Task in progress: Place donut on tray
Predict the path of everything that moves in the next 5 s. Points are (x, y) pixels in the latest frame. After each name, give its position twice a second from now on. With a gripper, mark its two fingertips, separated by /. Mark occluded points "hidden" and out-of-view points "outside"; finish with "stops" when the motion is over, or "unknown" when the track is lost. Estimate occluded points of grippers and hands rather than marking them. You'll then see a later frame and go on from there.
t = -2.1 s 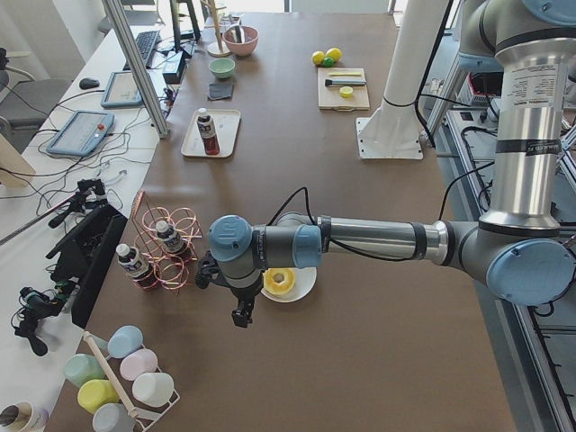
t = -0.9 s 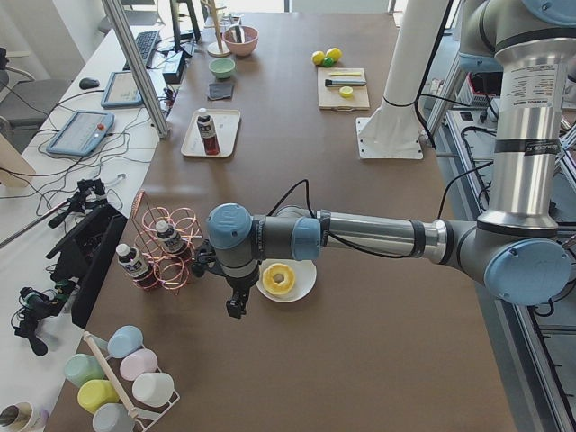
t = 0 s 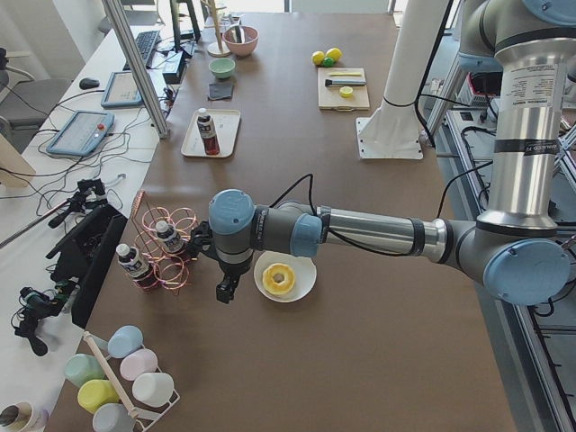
yellow glazed donut: (279, 279) (279, 279) (279, 278) (279, 277) (279, 276) (279, 275) (284, 272) (282, 249) (274, 213) (267, 177) (270, 150)
white round plate: (285, 275) (285, 275) (285, 275) (285, 273) (285, 271) (284, 271) (290, 269) (287, 246) (278, 210) (270, 174) (272, 146)
robot's left gripper: (230, 297)/(246, 267) (236, 297)/(251, 268) (259, 316)/(270, 287) (277, 317)/(285, 290) (283, 316)/(288, 297) (282, 313)/(287, 297) (284, 304)/(285, 301) (278, 282)/(278, 281) (268, 239)/(268, 238) (271, 197)/(271, 196) (277, 151)/(277, 151)
robot's right gripper: outside outside (288, 0)/outside (289, 2)/outside (290, 2)/outside (290, 2)/outside (291, 2)/outside (290, 2)/outside (282, 3)/outside (273, 15)/(277, 8) (267, 42)/(273, 37)

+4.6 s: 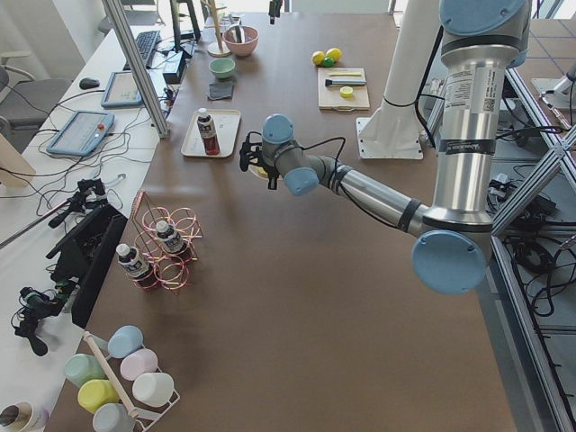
yellow glazed donut: (265, 166) (272, 143) (280, 119) (285, 103) (286, 102) (285, 102) (280, 103) (276, 103) (256, 103) (228, 109) (211, 119)
white round plate: (267, 163) (274, 139) (281, 116) (285, 100) (285, 99) (285, 98) (281, 99) (278, 100) (261, 99) (235, 106) (219, 117)
robot's left gripper: (272, 184)/(272, 183) (283, 139)/(283, 139) (294, 119)/(294, 118) (295, 114)/(295, 114) (295, 113)/(295, 112) (295, 113)/(295, 112) (295, 115)/(295, 110) (289, 117)/(289, 98) (279, 132)/(281, 112) (272, 146)/(277, 126) (270, 145)/(275, 125)
robot's right gripper: (270, 22)/(275, 16) (267, 51)/(274, 45) (275, 66)/(281, 61) (283, 79)/(287, 72) (286, 84)/(289, 78) (288, 83)/(288, 82) (288, 82)/(288, 81) (288, 82)/(288, 81) (274, 80)/(274, 80) (245, 91)/(246, 90) (224, 104)/(225, 104)

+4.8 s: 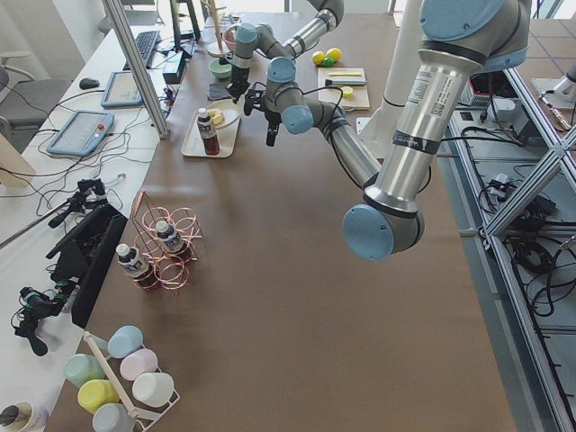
yellow glazed donut: (213, 117) (208, 123) (204, 128) stops
white round plate: (220, 114) (217, 120) (213, 125) stops
robot's left gripper: (270, 146)/(275, 126) (270, 145)/(275, 125) (268, 151)/(274, 131) (248, 195)/(259, 175) (225, 253)/(242, 229) (231, 293)/(247, 264) (240, 317)/(253, 285) (243, 321)/(255, 289) (249, 323)/(259, 290) stops
robot's right gripper: (231, 99)/(232, 99) (220, 108)/(221, 108) (218, 108)/(227, 103) (232, 80)/(240, 73) (257, 37)/(259, 29) (278, 13)/(277, 4) (285, 9)/(283, 1) stops

